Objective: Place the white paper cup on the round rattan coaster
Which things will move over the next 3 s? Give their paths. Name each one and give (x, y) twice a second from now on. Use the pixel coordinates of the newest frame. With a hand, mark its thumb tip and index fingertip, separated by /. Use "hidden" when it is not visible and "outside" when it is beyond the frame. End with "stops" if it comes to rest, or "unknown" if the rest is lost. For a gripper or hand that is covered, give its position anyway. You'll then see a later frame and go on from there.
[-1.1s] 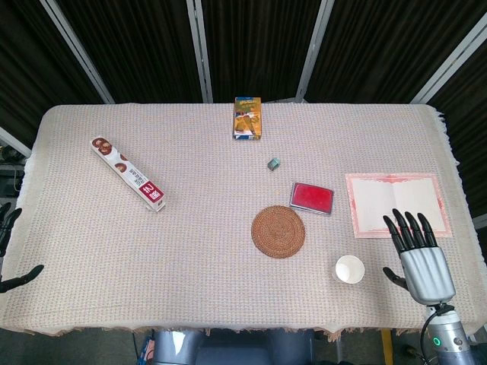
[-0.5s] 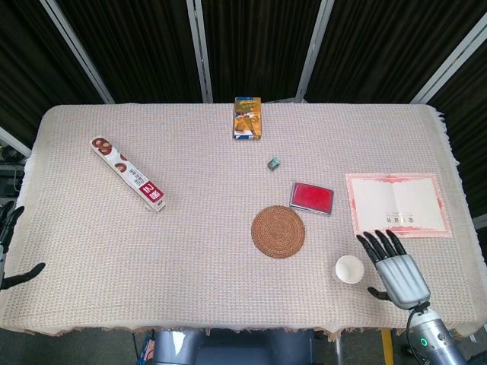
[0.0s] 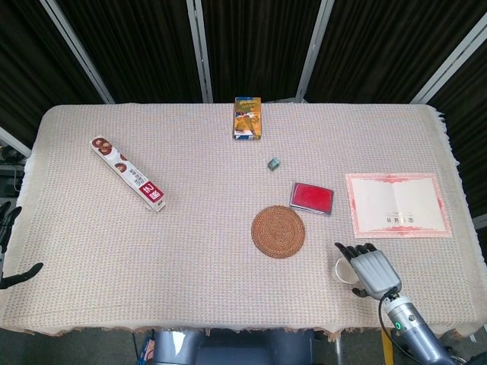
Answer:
white paper cup: (348, 270) (333, 264) (307, 253) (279, 230) (281, 225) stops
right robot hand: (353, 290)/(336, 243) (334, 277)/(322, 244) (310, 265)/(298, 236) (283, 240)/(272, 211) (285, 238)/(272, 206) (296, 249)/(278, 200) (337, 252)/(330, 198)

